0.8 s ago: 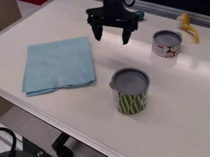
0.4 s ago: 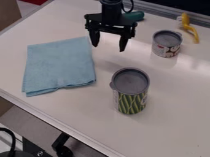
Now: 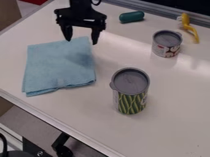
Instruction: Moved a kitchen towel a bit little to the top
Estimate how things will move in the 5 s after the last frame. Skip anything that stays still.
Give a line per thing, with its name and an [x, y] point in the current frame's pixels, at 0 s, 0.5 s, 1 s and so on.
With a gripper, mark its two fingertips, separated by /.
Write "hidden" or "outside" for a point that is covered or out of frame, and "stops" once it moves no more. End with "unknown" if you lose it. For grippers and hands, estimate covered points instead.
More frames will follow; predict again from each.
light blue folded towel: [59, 65] [59, 65] [59, 65] [59, 65] [59, 65] [64, 63] [78, 60] [93, 58] [101, 52] [102, 49] [103, 48]
black robot gripper: [69, 41]/[94, 45] [58, 50]/[78, 53] [47, 60]/[62, 61] [44, 62]/[51, 62] [48, 66]/[51, 66] [55, 63]/[58, 64] [72, 58]/[75, 59] [89, 54]/[92, 55] [95, 47]/[98, 48] [97, 44]/[100, 45] [94, 36]/[103, 39]

